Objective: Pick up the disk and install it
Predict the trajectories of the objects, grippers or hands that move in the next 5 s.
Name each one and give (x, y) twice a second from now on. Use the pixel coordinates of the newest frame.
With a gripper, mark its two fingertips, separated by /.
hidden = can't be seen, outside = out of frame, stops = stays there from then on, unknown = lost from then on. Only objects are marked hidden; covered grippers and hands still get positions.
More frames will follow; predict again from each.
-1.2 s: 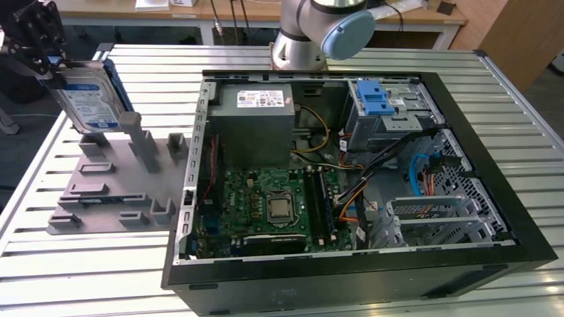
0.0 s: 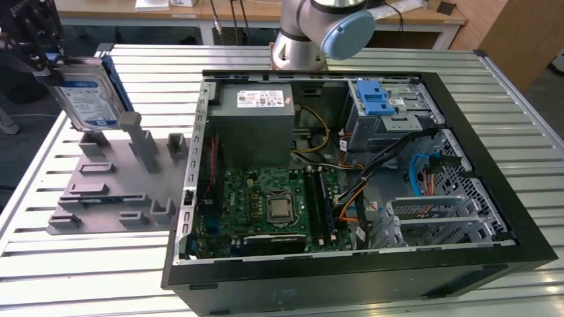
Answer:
hard disk in blue caddy: (87, 93) (86, 92) (86, 90) (85, 89) (84, 87) (83, 86) (83, 84) (82, 82) (81, 80) stops
gripper: (67, 76)/(60, 87) (66, 74)/(59, 85) (65, 73)/(58, 84) (64, 71)/(57, 82) (63, 70)/(56, 80) (62, 68)/(55, 79) (61, 66)/(54, 77) (60, 64)/(52, 75) (58, 62)/(51, 73) (57, 60)/(50, 71) (56, 58)/(49, 69)

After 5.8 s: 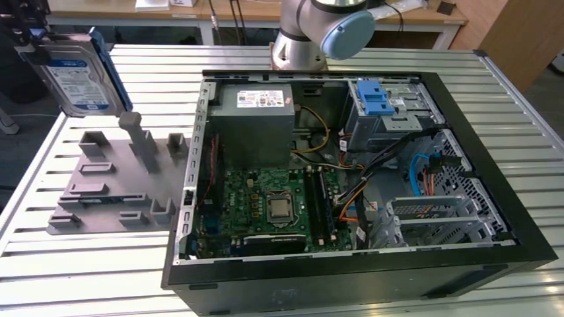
hard disk in blue caddy: (78, 74) (78, 72) (77, 71) (76, 69) (75, 66) (73, 64) (71, 60) (69, 57) (68, 54) (67, 52) (65, 49)
gripper: (54, 55)/(47, 66) (53, 53)/(45, 64) (52, 51)/(44, 62) (51, 49)/(43, 60) (49, 47)/(41, 58) (47, 44)/(39, 54) (44, 39)/(36, 50) (42, 35)/(34, 46) (41, 33)/(32, 43) (39, 30)/(30, 41) (37, 28)/(28, 38)

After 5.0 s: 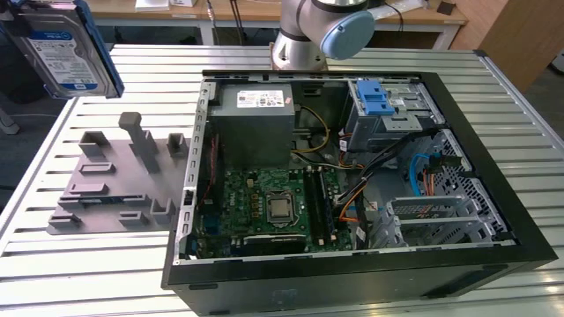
hard disk in blue caddy: (65, 49) (63, 47) (61, 42) (55, 32) (50, 23) (45, 18) (41, 24) (36, 31) (34, 36) (36, 35) (40, 32)
gripper: (37, 28)/(28, 38) (36, 25)/(27, 36) (33, 20)/(23, 30) (25, 8)/(16, 19) outside/(7, 6) outside/(3, 2) outside (0, 5)/outside outside (5, 10)/outside (6, 6)/outside

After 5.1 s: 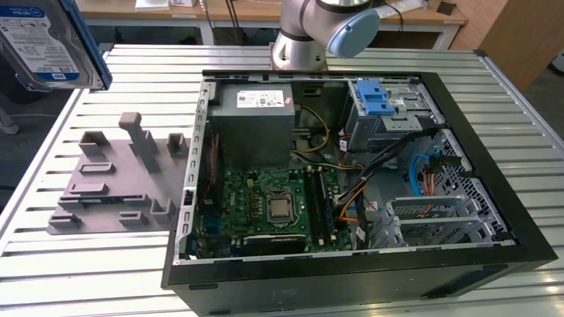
hard disk in blue caddy: (41, 31) (37, 29) (33, 34) (35, 38) (42, 41) (49, 43) (54, 43) (61, 43) (68, 44) (72, 45) (75, 47)
gripper: (4, 3)/outside outside outside outside (2, 13)/outside (10, 14)/outside (16, 14)/(4, 27) (24, 14)/(11, 27) (31, 14)/(19, 27) (37, 14)/(25, 27) (35, 18)/(23, 31)

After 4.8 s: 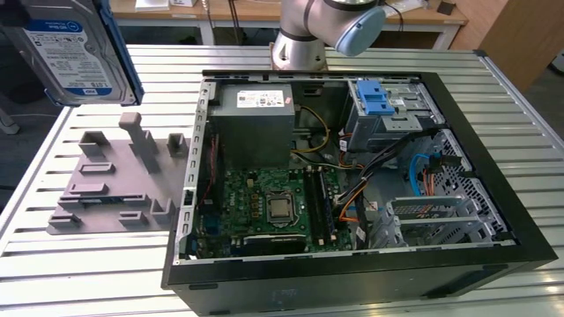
hard disk in blue caddy: (74, 45) (76, 49) (78, 54) (84, 55) (91, 55) (98, 56) (104, 57) (106, 62) (119, 64) (133, 65) (147, 65)
gripper: (37, 15)/(25, 29) (33, 21)/(20, 35) (39, 23)/(27, 37) (48, 24)/(36, 38) (55, 25)/(44, 39) (63, 25)/(52, 39) (70, 26)/(59, 40) (70, 30)/(59, 45) (84, 33)/(74, 48) (101, 33)/(92, 48) (116, 34)/(108, 48)

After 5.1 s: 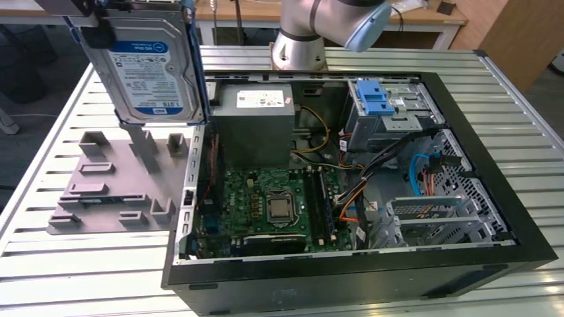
hard disk in blue caddy: (150, 65) (159, 65) (167, 66) (176, 66) (185, 66) (193, 66) (201, 66) (208, 66) (215, 66) (221, 67) (229, 68)
gripper: (118, 34)/(111, 48) (128, 34)/(121, 49) (137, 34)/(131, 49) (146, 34)/(140, 49) (155, 34)/(149, 49) (163, 35)/(158, 49) (171, 35)/(167, 49) (179, 35)/(175, 49) (186, 35)/(182, 49) (193, 35)/(190, 50) (201, 37)/(198, 52)

